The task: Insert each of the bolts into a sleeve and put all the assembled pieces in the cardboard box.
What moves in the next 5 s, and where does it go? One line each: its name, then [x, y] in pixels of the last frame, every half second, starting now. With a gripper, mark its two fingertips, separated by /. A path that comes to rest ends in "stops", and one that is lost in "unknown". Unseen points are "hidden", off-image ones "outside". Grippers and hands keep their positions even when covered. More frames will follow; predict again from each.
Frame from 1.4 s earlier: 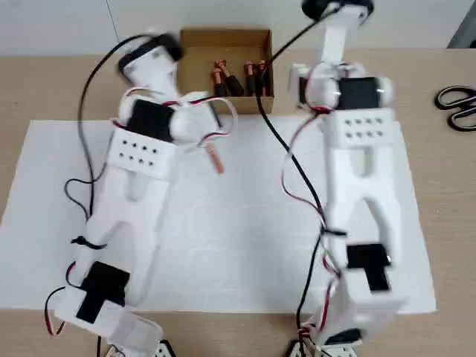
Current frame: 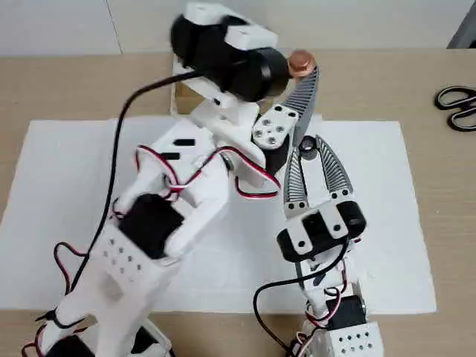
copper bolt: [300, 68] [303, 96] [321, 111] [317, 114] [314, 118] [318, 125] [313, 129] [311, 123] [294, 92] [252, 27] hidden
black sleeve: [308, 147] [321, 145] hidden hidden [321, 149] hidden [319, 149] [313, 136] [309, 127] hidden hidden
left gripper: [291, 65]/[317, 65] [294, 95]/[318, 95] [311, 109]/[336, 111] [306, 109]/[331, 113] [303, 111]/[328, 115] [308, 113]/[333, 118] [305, 103]/[331, 111] [255, 112]/[275, 114] [216, 138]/[229, 135] [213, 181]/[217, 181] [211, 177]/[216, 178]
right gripper: [296, 148]/[318, 136] [309, 146]/[332, 135] [309, 146]/[332, 135] [309, 146]/[332, 135] [309, 146]/[332, 135] [308, 146]/[332, 135] [307, 146]/[330, 135] [302, 129]/[326, 121] [283, 92]/[305, 87] [243, 30]/[260, 26] [244, 18]/[261, 15]

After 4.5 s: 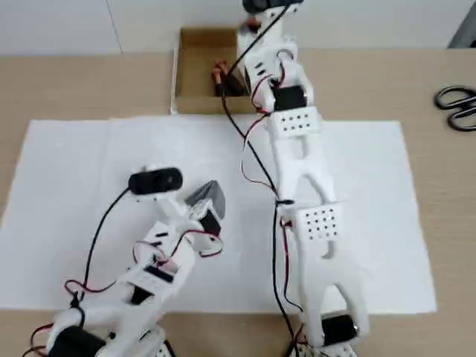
copper bolt: [252, 27] hidden hidden [257, 58] hidden hidden [248, 82] stops
left gripper: [213, 181]/[217, 181] [211, 177]/[216, 178] [214, 178]/[219, 179] [216, 179]/[221, 180] [217, 179]/[222, 180] [216, 179]/[221, 179] [193, 176]/[198, 176] [168, 182]/[174, 183] [152, 193]/[159, 193] [139, 193]/[146, 193] [139, 193]/[146, 193]
right gripper: [243, 30]/[260, 26] [244, 18]/[261, 15] [246, 37]/[263, 34] [249, 57]/[265, 53] [249, 73]/[266, 70] [241, 79]/[279, 73] [246, 86]/[298, 74] [262, 143]/[303, 133] [282, 215]/[305, 210] [312, 222]/[327, 220] [309, 218]/[318, 216]

